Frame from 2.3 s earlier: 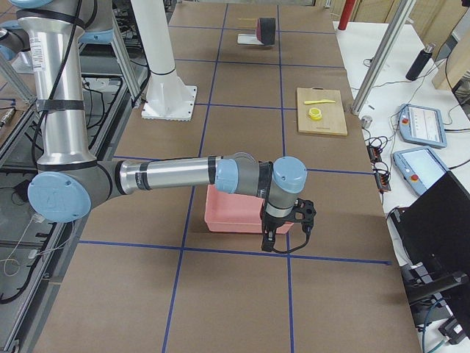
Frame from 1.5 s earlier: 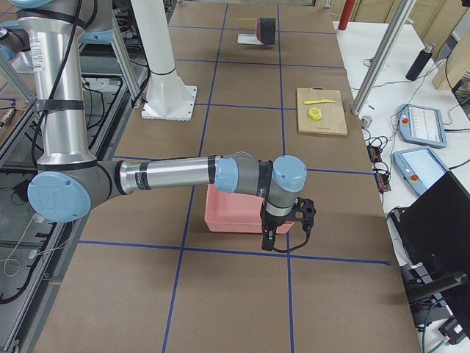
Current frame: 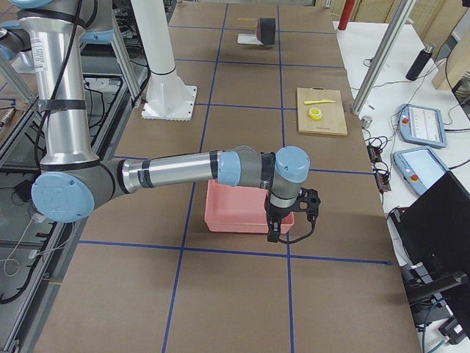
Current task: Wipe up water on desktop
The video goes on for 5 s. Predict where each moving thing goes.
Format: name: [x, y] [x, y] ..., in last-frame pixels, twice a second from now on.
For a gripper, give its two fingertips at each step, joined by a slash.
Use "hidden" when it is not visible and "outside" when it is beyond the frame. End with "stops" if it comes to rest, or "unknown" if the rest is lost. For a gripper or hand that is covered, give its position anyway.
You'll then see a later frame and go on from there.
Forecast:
robot's left gripper: outside outside outside/[275, 4] [273, 4]/[273, 8] [270, 14]/[269, 17] [270, 16]/[270, 19] [270, 18]/[270, 19] stops
robot's right gripper: [272, 213]/[270, 239] [280, 203]/[282, 228] [282, 202]/[282, 226] [281, 201]/[281, 225] [282, 202]/[283, 226] [284, 198]/[284, 222] stops

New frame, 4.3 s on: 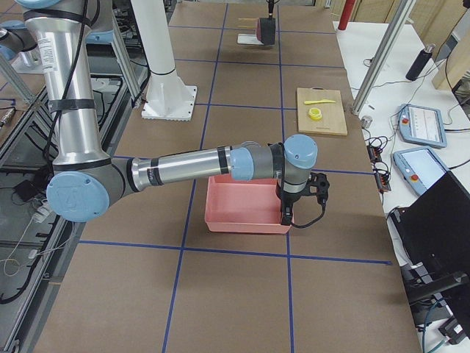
grey and pink cloth: [266, 31] [266, 31] [266, 31] [267, 29] [272, 22] [278, 14] [282, 17] [282, 32] [281, 47] [286, 59] [290, 70]
robot's left gripper: [270, 19]/[269, 20] [269, 20]/[269, 21] [268, 21]/[268, 21] [268, 17]/[268, 17] [271, 9]/[271, 9] outside [286, 2]/[287, 1] [285, 23]/[286, 23] [285, 36]/[285, 36] [293, 44]/[293, 44] [294, 58]/[295, 57]
robot's right gripper: [283, 197]/[283, 222] [283, 197]/[283, 222] [283, 197]/[283, 221] [283, 196]/[283, 220] [284, 195]/[284, 219] [284, 192]/[285, 216] [285, 178]/[289, 201] [286, 139]/[295, 158] [281, 111]/[292, 126] [267, 97]/[279, 110] [257, 81]/[269, 92]

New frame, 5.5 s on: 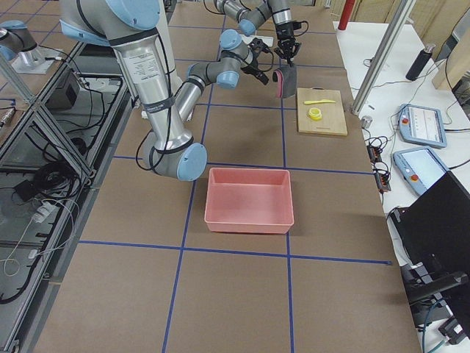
grey and pink cloth: [286, 82] [280, 82] [276, 81] [272, 79] [271, 80] [270, 80] [269, 81] [268, 81] [268, 85] [269, 90] [270, 102]
robot's left gripper: [291, 67]/[291, 67] [284, 68]/[284, 68] [277, 65]/[277, 65] [276, 65]/[276, 65] [276, 65]/[276, 65] [274, 66]/[275, 66] [273, 67]/[274, 67] [273, 67]/[273, 67] [271, 67]/[276, 67] [266, 61]/[281, 59] [274, 52]/[289, 50]
robot's right gripper: [253, 74]/[266, 84] [255, 77]/[268, 86] [258, 79]/[269, 88] [261, 81]/[268, 87] [262, 82]/[267, 85] [262, 81]/[267, 85] [263, 81]/[267, 84] [265, 83]/[265, 83] [265, 82]/[265, 83] [265, 84]/[265, 84] [269, 99]/[270, 99]

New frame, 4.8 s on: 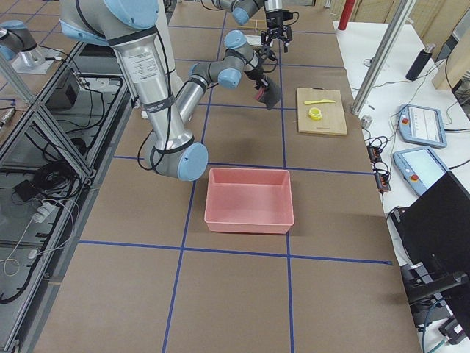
grey and pink cloth: [269, 93] [272, 114] [275, 134] [268, 143] [261, 151] [255, 148] [250, 141] [245, 131] [240, 122] [242, 106] [244, 100]
robot's left gripper: [271, 55]/[286, 53] [277, 49]/[292, 47] [278, 43]/[292, 41] [279, 41]/[293, 40] [280, 41]/[293, 40] [281, 40]/[294, 39] [283, 39]/[296, 38] stops
robot's right gripper: [267, 92]/[268, 92] [272, 112]/[273, 112] [274, 128]/[274, 128] [268, 141]/[268, 141] [259, 147]/[260, 147] [252, 145]/[252, 145] [247, 139]/[247, 139] [241, 130]/[241, 130] [236, 120]/[236, 120] [238, 101]/[239, 101] [242, 93]/[242, 93]

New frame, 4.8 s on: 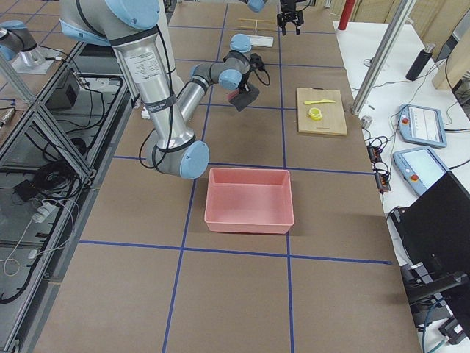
grey and pink cloth: [244, 96] [245, 107] [246, 118] [249, 127] [254, 135] [260, 142] [267, 148] [269, 149] [272, 149] [271, 153] [263, 175]
robot's right gripper: [241, 91]/[241, 92] [241, 100]/[241, 100] [242, 115]/[242, 115] [249, 131]/[249, 131] [256, 139]/[256, 140] [261, 145]/[261, 146] [267, 151]/[268, 151] [271, 148]/[271, 149] [271, 136]/[271, 136] [267, 148]/[268, 149] [253, 172]/[253, 172]

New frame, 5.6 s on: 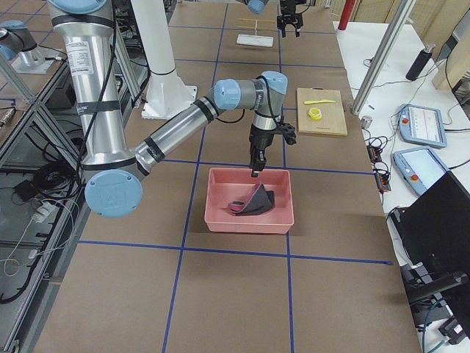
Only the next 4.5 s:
robot's left gripper: [284, 38]/[296, 37] [282, 26]/[290, 27] [280, 3]/[283, 7] outside outside/[269, 0] outside stops
robot's right gripper: [252, 168]/[254, 177] [269, 154]/[274, 169] [284, 176]/[289, 194] [283, 191]/[284, 214] [272, 201]/[270, 225] [272, 197]/[270, 222] [266, 206]/[262, 231] [263, 211]/[258, 236] stops

